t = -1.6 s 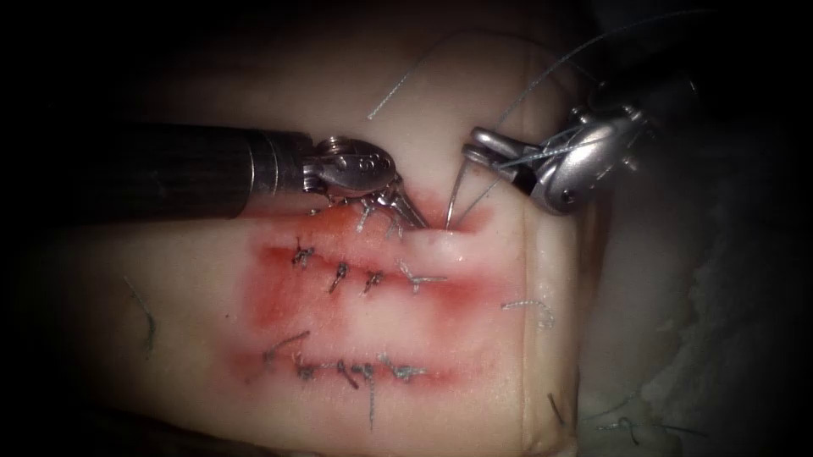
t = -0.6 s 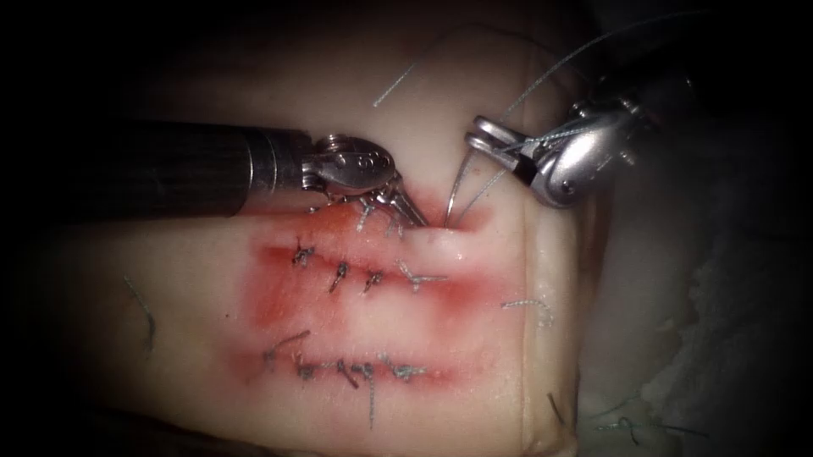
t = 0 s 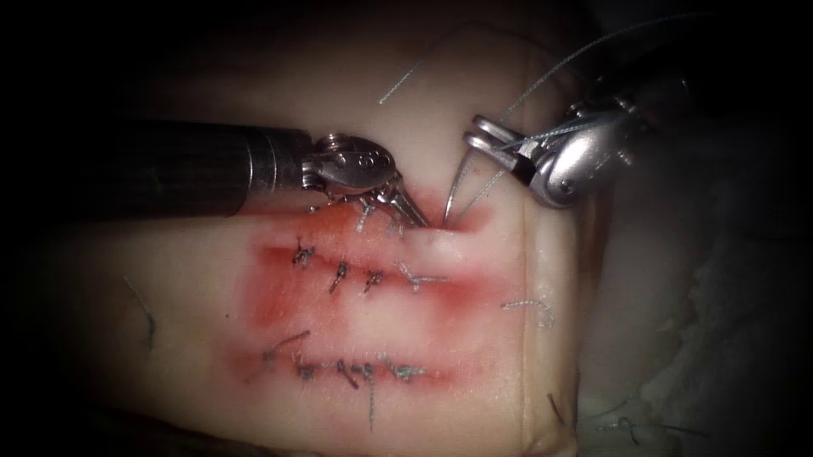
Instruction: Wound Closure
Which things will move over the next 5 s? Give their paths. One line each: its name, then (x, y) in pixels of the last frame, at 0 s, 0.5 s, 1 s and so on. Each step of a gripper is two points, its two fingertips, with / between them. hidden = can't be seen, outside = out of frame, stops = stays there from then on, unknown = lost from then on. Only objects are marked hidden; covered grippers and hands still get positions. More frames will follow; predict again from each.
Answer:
grey suture thread: (556, 90) (556, 89) (556, 88) (556, 87) (556, 85) (556, 83) (555, 80) (553, 78) stops
right gripper: (475, 119)/(466, 137) (475, 116)/(466, 134) (474, 112)/(465, 130) (475, 110)/(466, 128) (476, 108)/(467, 125) (480, 104)/(470, 120) (481, 99)/(472, 115) (482, 97)/(473, 112) (485, 98)/(474, 111) (486, 102)/(474, 114) (488, 96)/(476, 107)

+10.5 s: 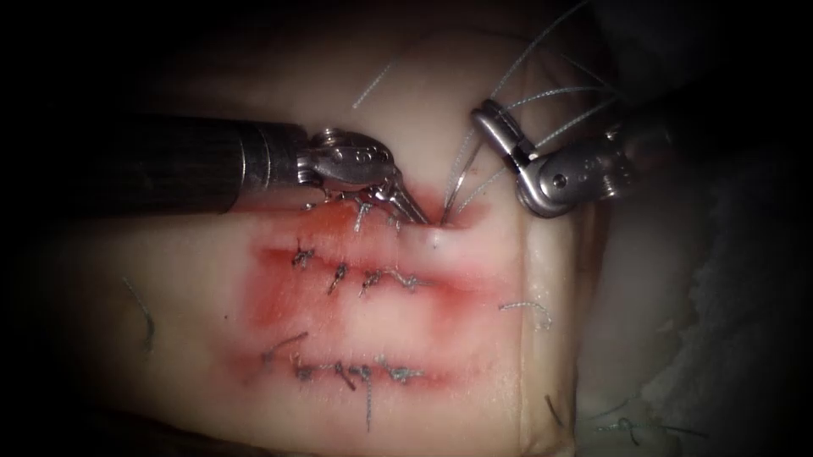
curved suture needle: (453, 188) (449, 204) (453, 199) (458, 187) (459, 187) (459, 188) (415, 147) (372, 107) (346, 76) (346, 60) (346, 44)
grey suture thread: (545, 75) (542, 78) (543, 76) (545, 72) (546, 72) (547, 72) (532, 93) (517, 114) (505, 123) (497, 112) (489, 102)
left gripper: (429, 223)/(422, 228) (439, 204)/(433, 210) (433, 207)/(413, 239) (427, 224)/(397, 278) (446, 221)/(420, 273) (473, 216)/(446, 275) (432, 133)/(414, 171) (390, 50)/(382, 66) (365, 3)/(362, 6) (363, 9)/(358, 16) (361, 15)/(354, 25)
right gripper: (486, 103)/(474, 114) (464, 120)/(454, 130) (466, 119)/(457, 128) (474, 110)/(467, 118) (475, 110)/(469, 117) (475, 112)/(467, 119) (505, 116)/(483, 135) (535, 120)/(499, 151) (535, 121)/(498, 154) (491, 120)/(471, 141) (447, 118)/(445, 127)

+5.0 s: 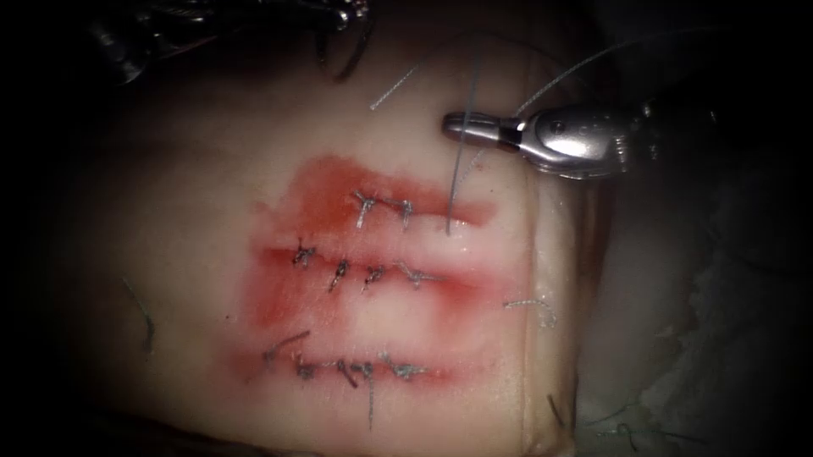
curved suture needle: (346, 44) hidden hidden hidden hidden (147, 277) (162, 293) (165, 300) stops
grey suture thread: (489, 102) (468, 181) (447, 260) (449, 295) (467, 299) (485, 304) (489, 306) (492, 307) (535, 289) (574, 263) (579, 249)
left gripper: (361, 15)/(354, 25) outside outside outside outside (160, 216)/(154, 226) (176, 232)/(170, 242) (182, 238)/(175, 248) (183, 248)/(176, 256) stops
right gripper: (447, 118)/(445, 127) (504, 256)/(503, 264) (562, 393)/(561, 401) (568, 409)/(569, 418) (541, 344)/(542, 354) (514, 280)/(516, 291) (482, 252)/(489, 275) (445, 259)/(455, 281) (568, 296)/(570, 304) (699, 317)/(701, 325) outside

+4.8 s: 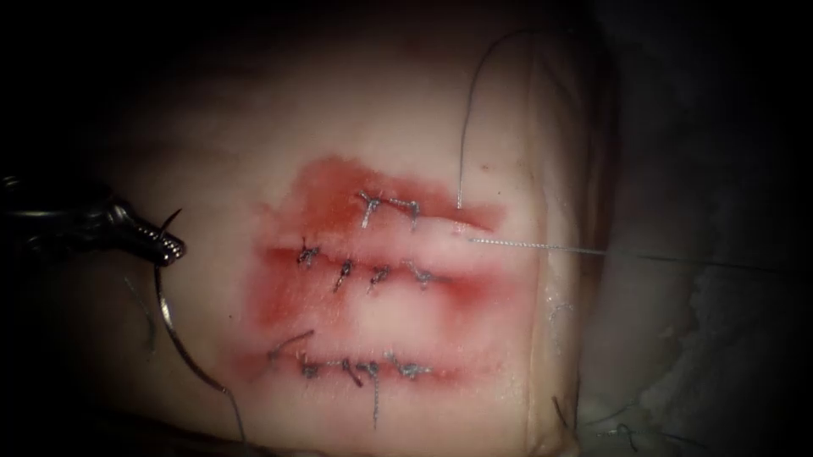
curved suture needle: (168, 306) (169, 305) (174, 302) (193, 291) (208, 282) (234, 276) (268, 273) (302, 269) stops
grey suture thread: (578, 251) (582, 246) (582, 239) (570, 227) (565, 221) stops
left gripper: (185, 248)/(178, 256) (187, 246)/(179, 256) (192, 243)/(184, 254) (211, 235)/(202, 247) (225, 226)/(218, 240) (231, 202)/(227, 219) (234, 166)/(231, 188) (236, 129)/(236, 157) (354, 119)/(332, 142) (591, 169)/(592, 228) (695, 127)/(699, 167)

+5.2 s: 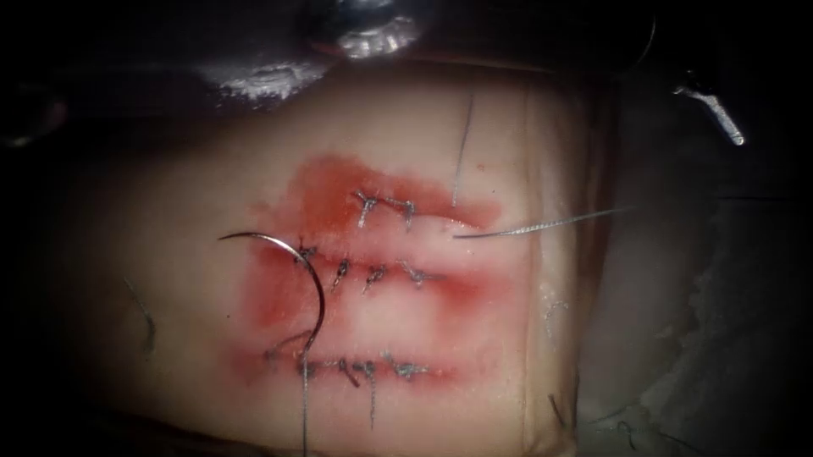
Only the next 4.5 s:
grey suture thread: (565, 221) (565, 221) (565, 221) (562, 211) (559, 200) (560, 203) (561, 203) (521, 171) (431, 143) (314, 158)
left gripper: (737, 110)/(742, 142) (755, 161)/(753, 189) (782, 182)/(787, 211) (781, 199)/(783, 218) (762, 198)/(758, 204) (765, 197)/(760, 204) (772, 188)/(767, 194) (704, 141)/(699, 147) (537, 123)/(532, 130) (376, 76)/(372, 83)

